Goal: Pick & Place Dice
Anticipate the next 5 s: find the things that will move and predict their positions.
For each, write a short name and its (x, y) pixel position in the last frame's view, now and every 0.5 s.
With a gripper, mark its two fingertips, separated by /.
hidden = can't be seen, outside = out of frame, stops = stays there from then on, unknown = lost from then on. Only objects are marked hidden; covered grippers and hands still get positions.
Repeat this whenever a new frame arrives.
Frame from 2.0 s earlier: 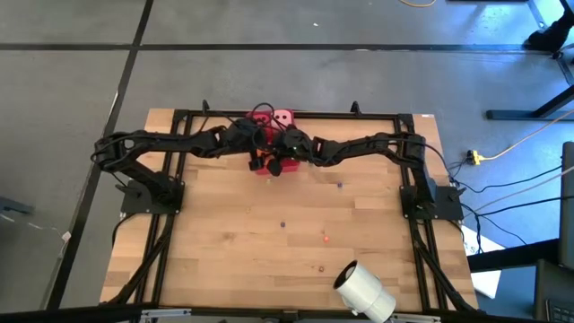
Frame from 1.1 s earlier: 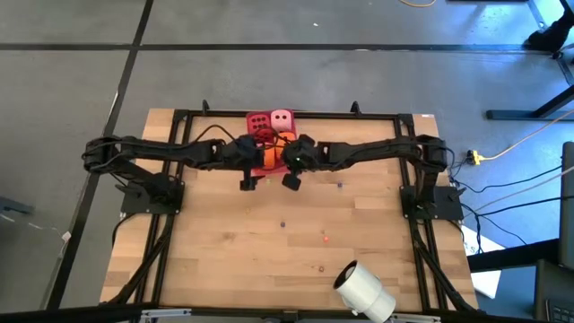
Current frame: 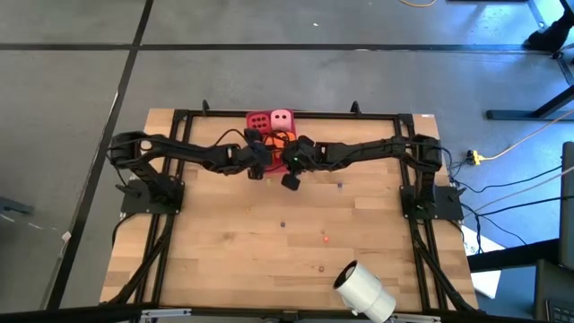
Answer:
pink plastic tray: (272, 143) (279, 144) (279, 144) (279, 144) (280, 144) (280, 144) (279, 144) (280, 144) stops
large red die: (259, 123) (269, 121) (270, 122) (270, 122) (271, 122) (271, 122) (272, 122) (273, 122) (280, 121) stops
large pink die: (282, 120) (291, 124) (292, 124) (292, 125) (292, 125) (293, 125) (294, 125) (294, 126) (302, 128) stops
large orange die: (266, 153) (265, 144) (266, 143) (267, 142) (268, 141) hidden hidden hidden (273, 142) stops
robot's left gripper: (266, 137)/(267, 157) (264, 130)/(267, 150) (269, 139)/(271, 159) (264, 130)/(267, 150) (281, 141)/(282, 162) (281, 135)/(284, 156) (280, 132)/(284, 153) (284, 137)/(288, 158) (281, 130)/(286, 151) (278, 127)/(283, 149) (258, 142)/(263, 165)
robot's right gripper: (285, 163)/(285, 163) (283, 169)/(283, 169) (284, 166)/(284, 166) (283, 171)/(283, 170) (283, 170)/(283, 169) (283, 171)/(283, 170) (284, 171)/(284, 171) (284, 172)/(284, 172) (284, 174)/(284, 173) (287, 167)/(287, 166) (321, 155)/(321, 154)

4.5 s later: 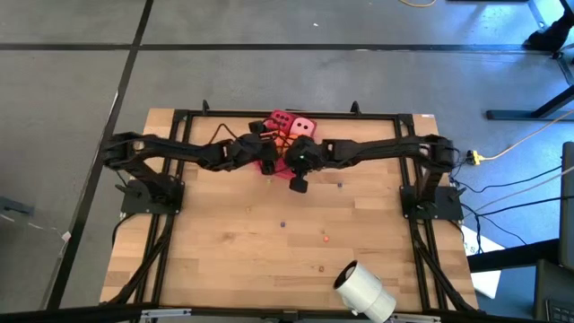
robot's left gripper: (278, 127)/(283, 149) (258, 142)/(263, 165) (249, 162)/(251, 185) (249, 166)/(251, 189) (240, 149)/(249, 169) (241, 152)/(250, 172) (248, 167)/(251, 187) (250, 192)/(247, 206) (248, 201)/(247, 210) (251, 205)/(250, 212) (250, 207)/(249, 211)
robot's right gripper: (287, 167)/(287, 166) (321, 155)/(321, 154) (332, 174)/(332, 173) (328, 170)/(328, 169) (325, 182)/(325, 182) (324, 181)/(327, 174) (325, 178)/(329, 167) stops

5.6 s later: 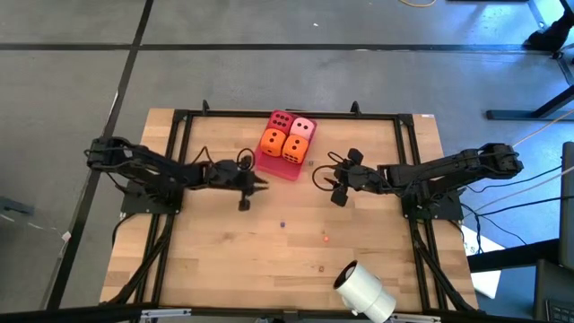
tiny yellow die: (267, 186) (274, 163) (272, 160) hidden hidden hidden hidden hidden hidden hidden hidden
robot's left gripper: (268, 184)/(268, 186) (273, 161)/(273, 163) (272, 157)/(273, 159) (272, 157)/(273, 162) (272, 155)/(274, 162) (270, 171)/(271, 177) (262, 178)/(266, 184) (270, 179)/(274, 182) (267, 171)/(272, 174) (265, 174)/(269, 177) (272, 178)/(273, 179)

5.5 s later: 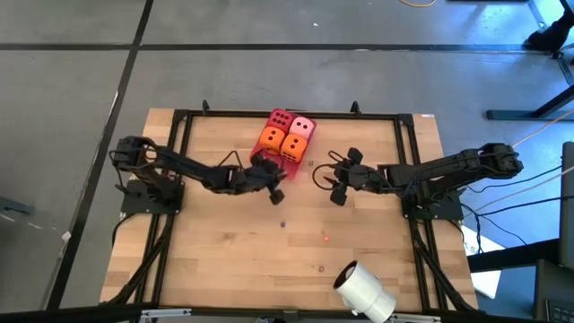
tiny grey die: (311, 163) (311, 163) (311, 163) (311, 163) (311, 163) (311, 163) (311, 163) hidden hidden (301, 160) (293, 160)
robot's left gripper: (287, 172)/(288, 173) (277, 152)/(278, 154) (270, 153)/(273, 158) (271, 152)/(274, 158) (271, 151)/(274, 158) (271, 151)/(274, 158) (271, 151)/(274, 158) (271, 151)/(274, 158) (271, 151)/(274, 158) (270, 142)/(274, 149) (268, 142)/(272, 149)
robot's right gripper: (324, 177)/(328, 167) (323, 176)/(327, 166) (315, 172)/(320, 163) (309, 171)/(313, 161) (309, 167)/(313, 157) (309, 169)/(313, 160) (309, 168)/(312, 161) (310, 167)/(312, 164) (308, 171)/(310, 169) (306, 167)/(307, 164) (297, 157)/(299, 154)

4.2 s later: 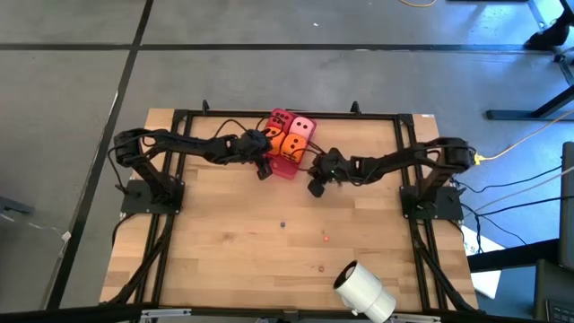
tiny grey die: hidden (301, 160) (287, 160) hidden hidden hidden hidden hidden hidden hidden hidden
robot's right gripper: (308, 173)/(310, 170) (301, 160)/(303, 157) (288, 160)/(290, 157) (285, 165)/(288, 160) (285, 168)/(291, 159) (289, 166)/(293, 158) (294, 167)/(299, 162) (296, 170)/(300, 164) (296, 171)/(300, 163) (301, 172)/(307, 162) (302, 169)/(307, 159)

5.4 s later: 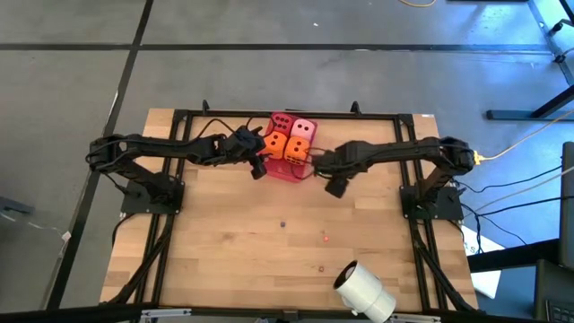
robot's left gripper: (266, 145)/(269, 152) (265, 146)/(268, 153) (266, 148)/(269, 154) (266, 148)/(269, 154) (266, 148)/(269, 154) (266, 148)/(269, 154) (266, 148)/(269, 154) (264, 149)/(267, 156) (262, 152)/(265, 159) (268, 155)/(270, 162) (276, 203)/(274, 211)
robot's right gripper: (339, 176)/(345, 166) (339, 194)/(343, 184) (335, 186)/(342, 177) (337, 187)/(345, 181) (337, 186)/(342, 181) (337, 185)/(341, 182) (328, 195)/(330, 192) (287, 183)/(288, 180) (291, 166)/(293, 160) stops

